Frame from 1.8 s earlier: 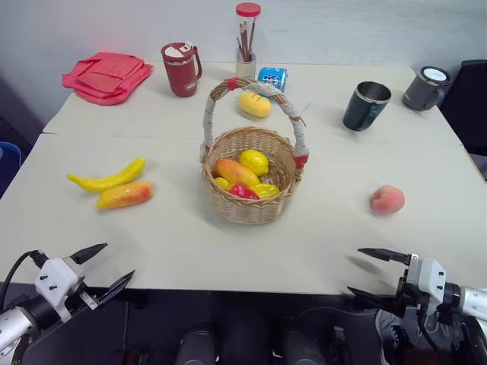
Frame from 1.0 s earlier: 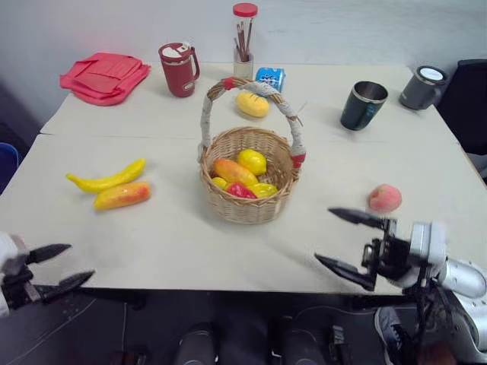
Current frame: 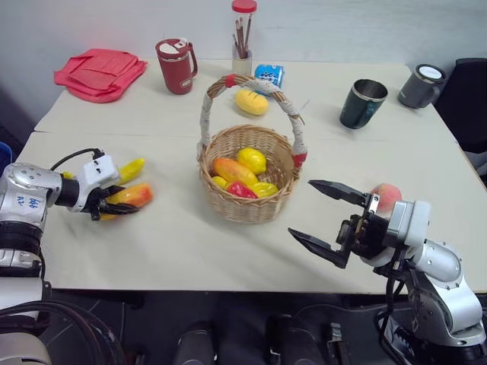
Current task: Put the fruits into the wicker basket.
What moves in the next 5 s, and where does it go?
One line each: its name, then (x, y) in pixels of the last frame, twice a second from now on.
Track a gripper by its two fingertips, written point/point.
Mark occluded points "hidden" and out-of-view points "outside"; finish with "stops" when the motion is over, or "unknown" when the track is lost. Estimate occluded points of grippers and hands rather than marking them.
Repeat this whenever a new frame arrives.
orange-yellow mango: (126, 200) (209, 166) (252, 164) (266, 172) (266, 172) (260, 172) (262, 172) (266, 172) (269, 172) (266, 172) (262, 172)
yellow banana: (105, 177) (101, 180) (98, 183) (105, 180) (104, 180) (99, 186) (130, 181) (179, 174) (226, 172) (251, 171) (246, 172)
pink peach: (386, 198) (382, 196) (377, 195) (382, 198) (383, 198) (377, 194) (378, 195) (382, 196) (385, 197) (383, 195) (380, 194)
left gripper: (126, 188)/(140, 209) (206, 153)/(225, 175) (165, 158)/(191, 182) (71, 209)/(84, 224) (70, 176)/(83, 195) (98, 165)/(116, 185) (138, 172)/(150, 189) (174, 165)/(181, 189) (194, 165)/(200, 203) (181, 171)/(189, 213) (164, 181)/(172, 221)
right gripper: (308, 182)/(288, 228) (344, 175)/(319, 212) (341, 169)/(317, 206) (308, 179)/(291, 225) (294, 188)/(281, 237) (301, 187)/(283, 233) (319, 177)/(296, 219) (346, 182)/(319, 219) (376, 200)/(346, 231) (421, 234)/(386, 256) (414, 207)/(384, 224)

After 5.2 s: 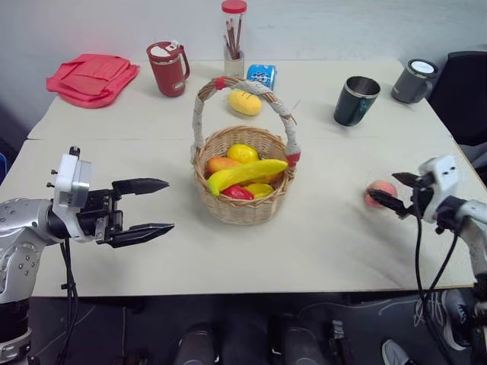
orange-yellow mango: (262, 173) (259, 171) (258, 171) (258, 171) (259, 170) (255, 170) (261, 174) (279, 182) (387, 174) (387, 176) (378, 173)
yellow banana: (246, 173) (243, 171) (240, 172) (237, 173) (234, 174) (230, 174) (235, 176) (251, 179) (360, 155) (360, 157) (352, 155)
pink peach: (380, 194) (370, 189) (317, 186) (270, 181) (223, 176) (219, 177) (224, 176) (240, 174) (356, 147) (384, 145) (371, 140)
wicker basket: (244, 163) (241, 162) (240, 162) (241, 162) (241, 162) (237, 162) (244, 164) (265, 169) (377, 157) (380, 157) (371, 157)
left gripper: (170, 184)/(175, 225) (167, 188)/(177, 229) (163, 182)/(175, 222) (159, 175)/(174, 213) (155, 167)/(173, 205) (150, 168)/(167, 205) (156, 172)/(172, 208) (165, 173)/(182, 208) (180, 162)/(193, 196) (170, 178)/(182, 211) (147, 216)/(161, 248)
right gripper: (391, 174)/(367, 191) (371, 179)/(355, 195) (330, 175)/(316, 202) (299, 171)/(285, 205) (267, 168)/(254, 208) (317, 154)/(301, 188) (305, 141)/(295, 167) (289, 159)/(288, 167) (406, 148)/(400, 152) (422, 151)/(392, 170) (428, 228)/(413, 265)

